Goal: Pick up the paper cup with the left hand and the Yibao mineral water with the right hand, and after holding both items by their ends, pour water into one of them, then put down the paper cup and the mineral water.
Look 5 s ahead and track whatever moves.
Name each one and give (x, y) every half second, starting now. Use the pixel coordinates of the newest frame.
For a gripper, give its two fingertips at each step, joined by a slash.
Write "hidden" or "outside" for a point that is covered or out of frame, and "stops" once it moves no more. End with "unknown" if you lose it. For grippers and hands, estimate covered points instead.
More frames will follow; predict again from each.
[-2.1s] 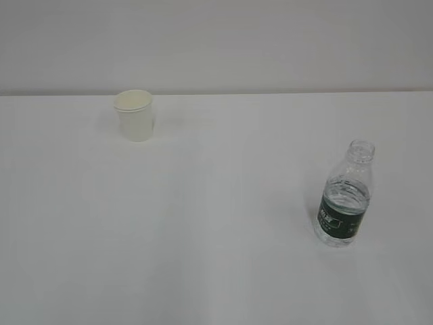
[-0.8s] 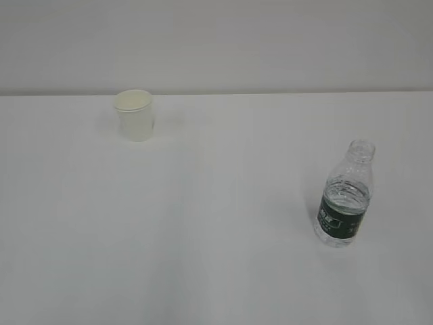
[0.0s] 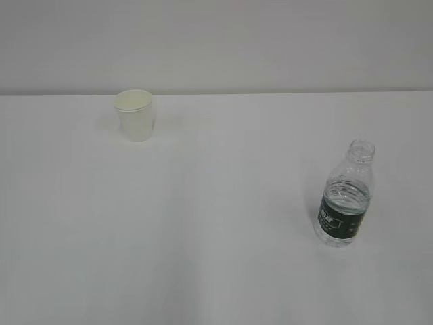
robot's left gripper: outside outside outside outside outside outside outside outside/(16, 101) (13, 118)/(30, 119) (29, 134)/(45, 138) (32, 135)/(48, 140)
robot's right gripper: outside outside outside outside outside outside outside outside (394, 191)/(426, 186) (377, 245)/(406, 236) (364, 253)/(399, 239)

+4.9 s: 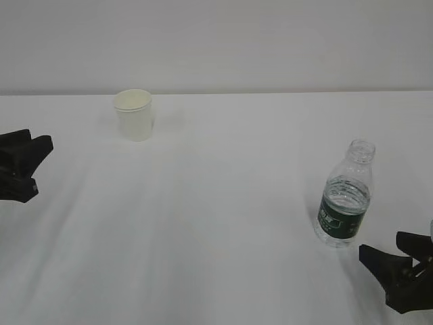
robot's right gripper: (368, 255)/(398, 243) (353, 231)/(391, 215) (339, 236)/(374, 219) (332, 216)/(366, 200) (322, 217)/(353, 203) (316, 222)/(346, 209) (315, 221)/(345, 208) (315, 214)/(344, 201) (315, 210)/(344, 196) stops

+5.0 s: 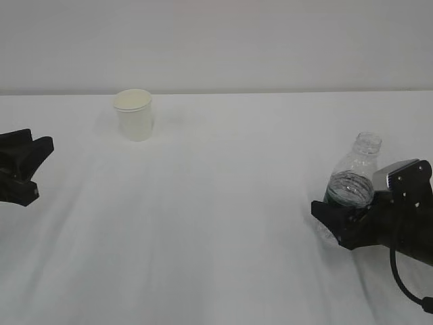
clear water bottle with green label: (349, 190) (350, 188) (353, 182) (357, 176) (364, 164) (367, 161) (368, 160) (369, 160) (381, 161) (387, 162) (385, 162)
robot's left gripper: (33, 135)/(49, 141) (33, 135)/(49, 141) (33, 135)/(49, 141) (33, 135)/(49, 141) (33, 136)/(50, 141) (33, 136)/(49, 142) (37, 157)/(53, 161) (38, 157)/(51, 160) (38, 146)/(52, 149) (37, 139)/(51, 142) (62, 144)/(82, 149)
robot's right gripper: (317, 209)/(342, 197) (319, 205)/(344, 192) (324, 198)/(347, 186) (331, 194)/(353, 183) (339, 177)/(362, 167) (341, 175)/(365, 167) (342, 175)/(365, 167) (341, 175)/(364, 168) (358, 173)/(383, 169) (362, 174)/(387, 171) (359, 175)/(384, 171)

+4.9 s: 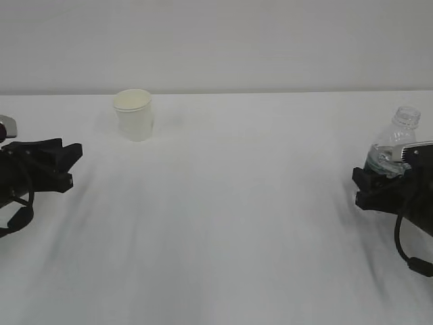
robot's left gripper: (62, 144)/(77, 148) (65, 138)/(97, 148) (80, 143)/(103, 150) (83, 125)/(111, 135) (102, 133)/(130, 145) (108, 123)/(135, 135) (113, 117)/(139, 129) (120, 112)/(144, 123) (123, 112)/(146, 122) (124, 112)/(146, 122) (131, 115)/(151, 126)

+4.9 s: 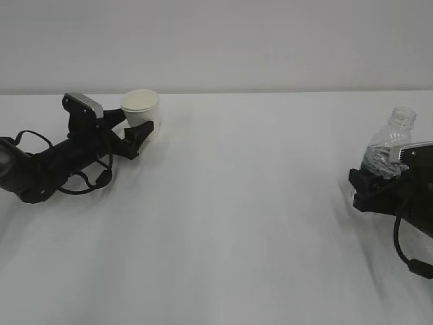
white paper cup: (142, 115) (141, 121) (134, 123) (127, 124) (124, 125) (125, 125) (126, 124) (123, 123) (125, 123) stops
robot's left gripper: (128, 114)/(149, 124) (127, 122)/(141, 133) (107, 126)/(124, 137) (112, 131)/(129, 139) (107, 128)/(130, 138) (118, 124)/(140, 134) (113, 121)/(138, 129) (119, 118)/(143, 126) (118, 118)/(139, 124) (119, 119)/(138, 124) (124, 123)/(139, 129)

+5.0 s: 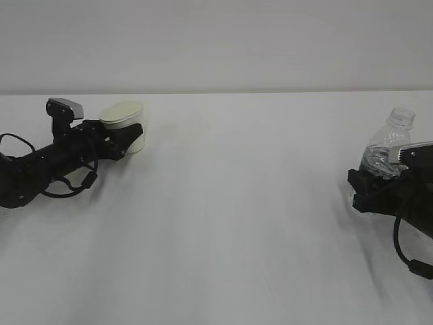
white paper cup: (125, 127) (118, 124) (124, 125) (140, 125) (164, 131) (180, 138) (197, 146) (226, 169) (251, 184) (260, 189) (260, 190)
clear water bottle with green label: (381, 163) (381, 163) (381, 163) (381, 163) (381, 163) (380, 164) (379, 164) (374, 165) (375, 172) (381, 163) (396, 150)
robot's left gripper: (122, 124)/(138, 129) (118, 119)/(130, 129) (127, 121)/(136, 131) (140, 121)/(149, 131) (169, 126)/(178, 137) (179, 129)/(188, 138) (200, 141)/(209, 151) (232, 161)/(240, 176) (251, 172)/(259, 192) (263, 179)/(270, 200) (263, 179)/(270, 200)
robot's right gripper: (354, 177)/(378, 172) (354, 177)/(378, 172) (354, 177)/(378, 172) (354, 177)/(378, 172) (354, 177)/(378, 172) (353, 177)/(378, 172) (351, 177)/(375, 173) (346, 179)/(369, 174) (346, 185)/(370, 178) (349, 181)/(373, 174) (363, 166)/(389, 159)

